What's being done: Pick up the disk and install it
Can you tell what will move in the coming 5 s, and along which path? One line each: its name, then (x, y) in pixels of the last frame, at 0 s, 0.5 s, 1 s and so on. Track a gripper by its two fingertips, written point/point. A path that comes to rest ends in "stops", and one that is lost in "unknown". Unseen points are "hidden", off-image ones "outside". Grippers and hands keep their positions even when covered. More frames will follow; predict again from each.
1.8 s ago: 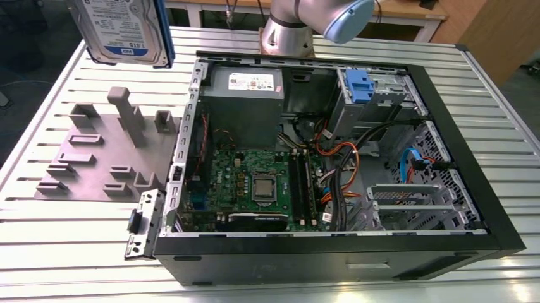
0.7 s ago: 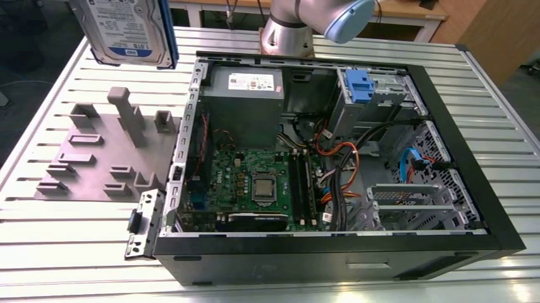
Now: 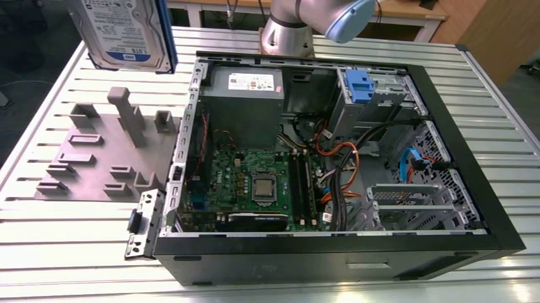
hard drive in blue caddy: (122, 22) (122, 22) (123, 23) (126, 23) (128, 23) (130, 23) (133, 23) (136, 23) (139, 23) (143, 23) (146, 23)

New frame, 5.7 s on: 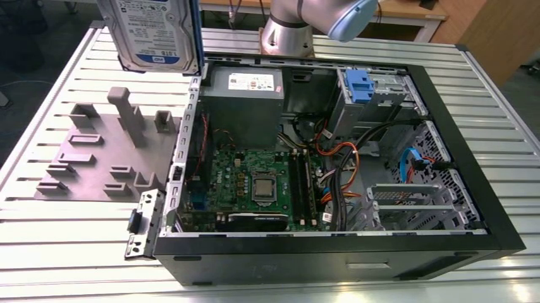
hard drive in blue caddy: (151, 23) (154, 23) (157, 23) (160, 23) (164, 23) (168, 23) (171, 23) (174, 24) (176, 26) (177, 27) (179, 28)

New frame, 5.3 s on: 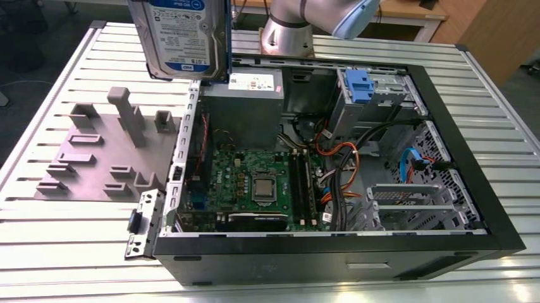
hard drive in blue caddy: (181, 29) (184, 29) (189, 30) (196, 30) (204, 30) (211, 30) (218, 30) (221, 30) (224, 30) (228, 30) (232, 31)
gripper: outside outside/(149, 0) outside/(154, 0) outside/(165, 1) outside/(173, 2) outside/(180, 2) outside/(187, 3) outside/(192, 3) outside/(192, 3) outside/(197, 3) outside/(202, 4)

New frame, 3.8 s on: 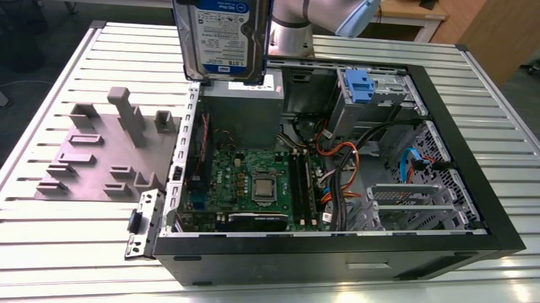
hard drive in blue caddy: (223, 30) (226, 30) (231, 30) (233, 31) (234, 32) (235, 33) (241, 33) (246, 34) (248, 38) (250, 41) (252, 45)
gripper: outside/(192, 3) outside/(194, 3) outside/(201, 3) outside/(203, 4) outside/(203, 5) outside/(203, 6) outside/(210, 6) outside/(218, 7) outside/(221, 10) (223, 3)/(220, 16) (224, 6)/(221, 20)

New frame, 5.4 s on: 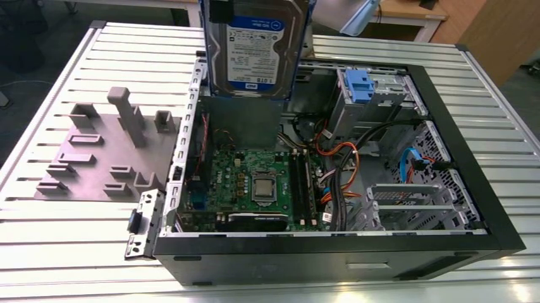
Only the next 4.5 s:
hard drive in blue caddy: (256, 45) (263, 45) (272, 45) (283, 46) (294, 46) (301, 47) (305, 47) (308, 47) (312, 48) (315, 48)
gripper: (227, 7)/(224, 20) (234, 7)/(231, 21) (243, 8)/(242, 22) (256, 9)/(254, 22) (267, 9)/(267, 23) (277, 10)/(277, 24) (285, 11)/(285, 24) stops

